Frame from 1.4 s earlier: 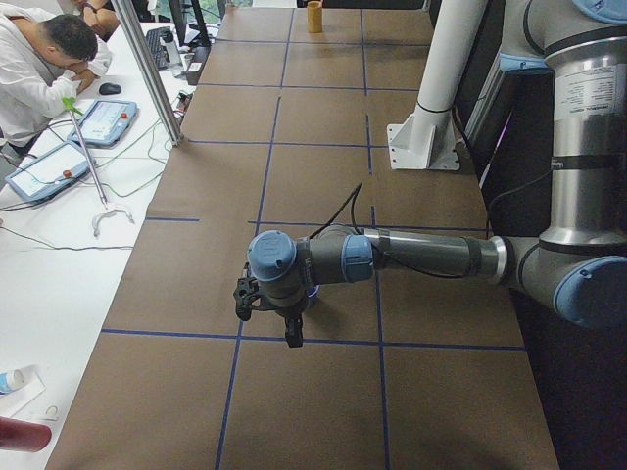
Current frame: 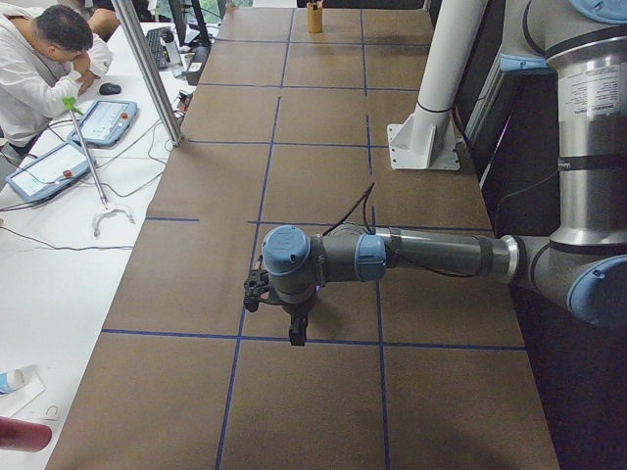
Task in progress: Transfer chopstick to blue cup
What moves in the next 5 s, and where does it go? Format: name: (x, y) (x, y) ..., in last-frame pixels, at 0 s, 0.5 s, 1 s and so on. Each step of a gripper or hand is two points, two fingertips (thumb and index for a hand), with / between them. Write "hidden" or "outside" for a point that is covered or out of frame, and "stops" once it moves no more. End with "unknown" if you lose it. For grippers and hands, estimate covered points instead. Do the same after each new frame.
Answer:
blue cup: (309, 292) (309, 292) (309, 292) (309, 292) (300, 252) (290, 210) (302, 155) (306, 144) (309, 139) (312, 133) (313, 132)
robot's left gripper: (303, 338)/(307, 302) (302, 324)/(307, 292) (301, 318)/(307, 288) (303, 316)/(308, 290) (301, 301)/(302, 294) (290, 220)/(290, 219) (311, 144)/(311, 143) (315, 128)/(315, 128) (315, 134)/(315, 133) (315, 137)/(315, 137) (316, 141)/(315, 132)

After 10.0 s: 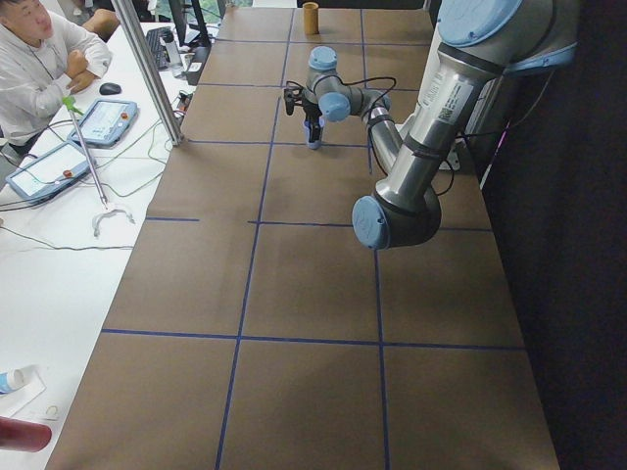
pink chopstick: hidden hidden (306, 37) (306, 37) hidden hidden hidden hidden hidden (315, 114) (315, 114)
robot's left gripper: (312, 142)/(308, 122) (312, 144)/(308, 124) (311, 145)/(308, 125) (311, 145)/(308, 125) (311, 145)/(308, 125) (311, 144)/(308, 125) (311, 146)/(308, 126) (311, 146)/(308, 127) (311, 164)/(309, 145) (306, 203)/(309, 183) (294, 244)/(304, 221)
robot's right gripper: outside outside (317, 4)/(318, 5) (320, 34)/(321, 33) (326, 59)/(327, 59) (322, 70)/(323, 69) (321, 82)/(323, 81) (316, 85)/(322, 82) (305, 56)/(320, 54) (303, 35)/(313, 32) (307, 18)/(310, 12)

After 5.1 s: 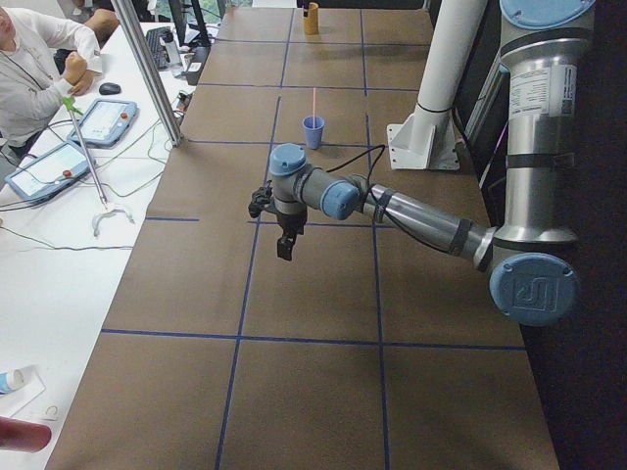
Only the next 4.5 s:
hand on the left: (72, 54)/(79, 56) (52, 52)/(60, 53) (35, 50)/(43, 51) (43, 57)/(50, 58) (45, 62)/(53, 62) (44, 64)/(52, 64) (43, 67)/(52, 67) (48, 72)/(56, 74) (53, 78)/(62, 81) (56, 81)/(65, 85)
hand on the right: (73, 83)/(72, 93) (63, 79)/(60, 89) (53, 75)/(50, 85) (58, 77)/(56, 89) (60, 78)/(58, 90) stops
robot's left gripper: (290, 257)/(301, 233) (274, 310)/(289, 281) (282, 328)/(295, 296) (277, 335)/(288, 301) (282, 346)/(289, 310) (291, 353)/(292, 316) (288, 352)/(291, 315) (284, 348)/(287, 311) stops
robot's right gripper: (308, 14)/(310, 7) (316, 1)/outside outside outside outside outside outside outside stops

